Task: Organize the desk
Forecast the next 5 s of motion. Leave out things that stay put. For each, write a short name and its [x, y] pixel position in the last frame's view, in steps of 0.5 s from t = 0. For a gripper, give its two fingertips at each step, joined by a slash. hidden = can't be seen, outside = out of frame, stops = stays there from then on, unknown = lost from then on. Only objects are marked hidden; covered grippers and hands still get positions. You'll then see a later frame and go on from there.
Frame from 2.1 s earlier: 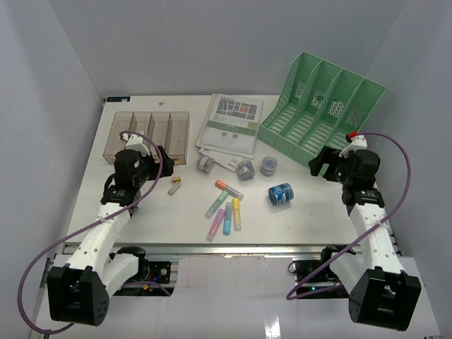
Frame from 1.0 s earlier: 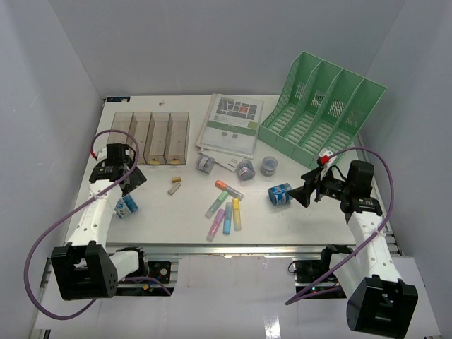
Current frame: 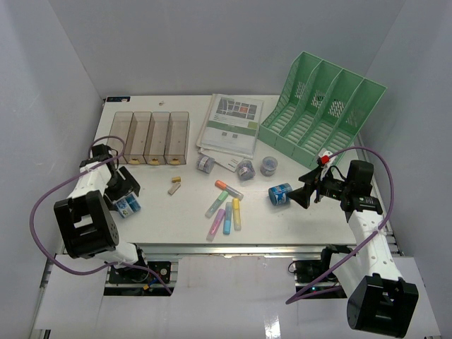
blue jar: [128, 206] [132, 201] [134, 162] [126, 130] [120, 118] [121, 124] [124, 126] hidden [124, 126] stops
robot's left gripper: [117, 209]/[136, 196] [124, 208]/[139, 195] [131, 173]/[141, 157] [123, 133]/[126, 115] [115, 123]/[119, 106] [117, 131]/[123, 112] [116, 120]/[123, 101] [171, 144]/[184, 134] [170, 188]/[183, 185] [174, 196]/[185, 191] [177, 199]/[186, 191]
robot's right gripper: [287, 193]/[298, 178] [287, 193]/[298, 178] [287, 193]/[298, 178] [286, 194]/[298, 179] [286, 194]/[297, 179] [286, 194]/[297, 180] [286, 195]/[297, 180] [277, 187]/[292, 173] [272, 188]/[292, 179] [272, 193]/[291, 184] [270, 198]/[290, 188]

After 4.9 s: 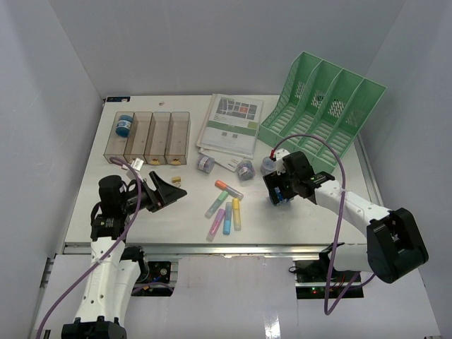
blue jar: [280, 194] [280, 195] [268, 195] [264, 199] [264, 196] [230, 191] [155, 148] [127, 133] [119, 136] [117, 143] [117, 144]
robot's left gripper: [176, 198]/[186, 191] [188, 200]/[195, 193] [226, 205]/[237, 198] [259, 197]/[268, 193] [265, 198]/[273, 193] [235, 193]/[246, 186] [144, 148]/[162, 141] [113, 140]/[131, 137] [103, 138]/[121, 136] [102, 136]/[124, 133] [152, 120]/[173, 117]
robot's right gripper: [271, 197]/[290, 188] [272, 199]/[288, 190] [265, 204]/[270, 184] [261, 209]/[262, 187] [262, 206]/[264, 184] [267, 202]/[273, 177] [275, 205]/[282, 180] stops

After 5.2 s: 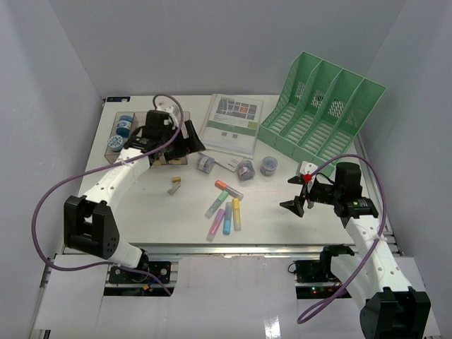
clear paper clip tub: [206, 164] [206, 164] [206, 164] [206, 164] [208, 165] hidden hidden [142, 125] [142, 127] stops
robot's left gripper: [184, 153]/[203, 147] [193, 168]/[206, 151] [200, 171]/[210, 153] [201, 172]/[209, 159] [204, 167]/[216, 158] [157, 129]/[172, 123] [136, 122]/[150, 116] [131, 126]/[150, 119] [142, 135]/[161, 127] [169, 178]/[181, 176] [175, 193]/[184, 188]
robot's right gripper: [279, 203]/[287, 181] [282, 201]/[291, 180] [282, 202]/[291, 181] [284, 201]/[293, 181] [284, 202]/[293, 182] [284, 202]/[293, 182] [283, 203]/[292, 183] [283, 204]/[291, 184] [283, 193]/[297, 177] [270, 167]/[288, 159] [264, 169]/[280, 162]

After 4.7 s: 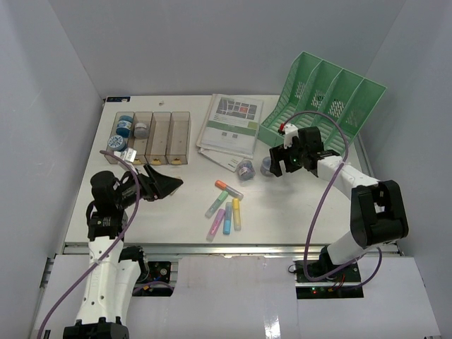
clear paper clip tub: [269, 166] [269, 166] [269, 167] [268, 178] [268, 187] [268, 193] [265, 196] [264, 196] stops
robot's left gripper: [170, 182]/[181, 180] [176, 195]/[185, 189] [184, 196]/[191, 187] [215, 194]/[226, 185] [244, 193]/[258, 185] [250, 198]/[264, 189] [250, 188]/[264, 180] [250, 189]/[264, 182] [252, 192]/[266, 186] [253, 196]/[267, 190] [257, 194]/[267, 190]
robot's right gripper: [270, 170]/[287, 162] [262, 170]/[278, 162] [264, 167]/[275, 157] [266, 173]/[274, 162] [266, 197]/[269, 180] [268, 201]/[270, 186] [266, 203]/[267, 186] [265, 203]/[267, 186] [263, 201]/[265, 185] stops

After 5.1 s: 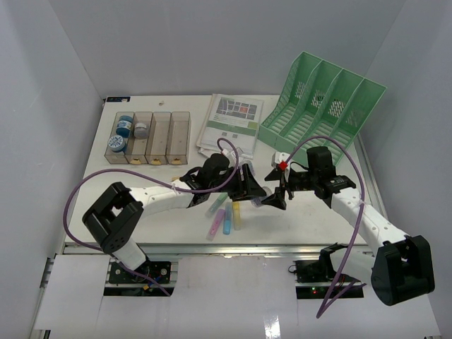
clear paper clip tub: [261, 196] [218, 177] [159, 138] [143, 134] [137, 132] [138, 137] [138, 144] stops
robot's left gripper: [256, 197]/[266, 193] [210, 178]/[223, 175] [145, 137]/[159, 132] [131, 128]/[146, 126] [127, 132]/[141, 130] [131, 134]/[145, 132] [133, 132]/[154, 128] [202, 144]/[218, 139] [231, 170]/[252, 163] [237, 174]/[257, 167] [240, 175]/[254, 170]
robot's right gripper: [261, 201]/[264, 179] [269, 197]/[274, 172] [268, 200]/[273, 177] [269, 200]/[273, 177] [270, 200]/[274, 178] [271, 199]/[277, 177] [273, 197]/[279, 175] [279, 189]/[289, 171] [289, 180]/[302, 166] stops

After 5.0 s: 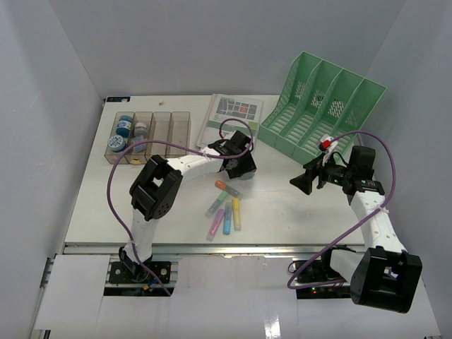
clear paper clip tub: [245, 170] [214, 163] [144, 145] [131, 148] [133, 148] stops
robot's left gripper: [240, 175]/[254, 170] [235, 171]/[249, 165] [138, 149]/[142, 135] [132, 155]/[134, 140] [132, 156]/[134, 141] [133, 154]/[135, 140] [135, 155]/[138, 134] [127, 146]/[136, 127] [155, 173]/[166, 165] [157, 177]/[172, 174] [156, 176]/[171, 175]
robot's right gripper: [290, 180]/[303, 166] [291, 180]/[304, 166] [291, 180]/[303, 165] [291, 180]/[303, 165] [291, 180]/[303, 165] [291, 180]/[303, 165] [291, 180]/[303, 165] [290, 184]/[301, 168] [257, 200]/[264, 180] [232, 191]/[241, 176] [233, 193]/[240, 182]

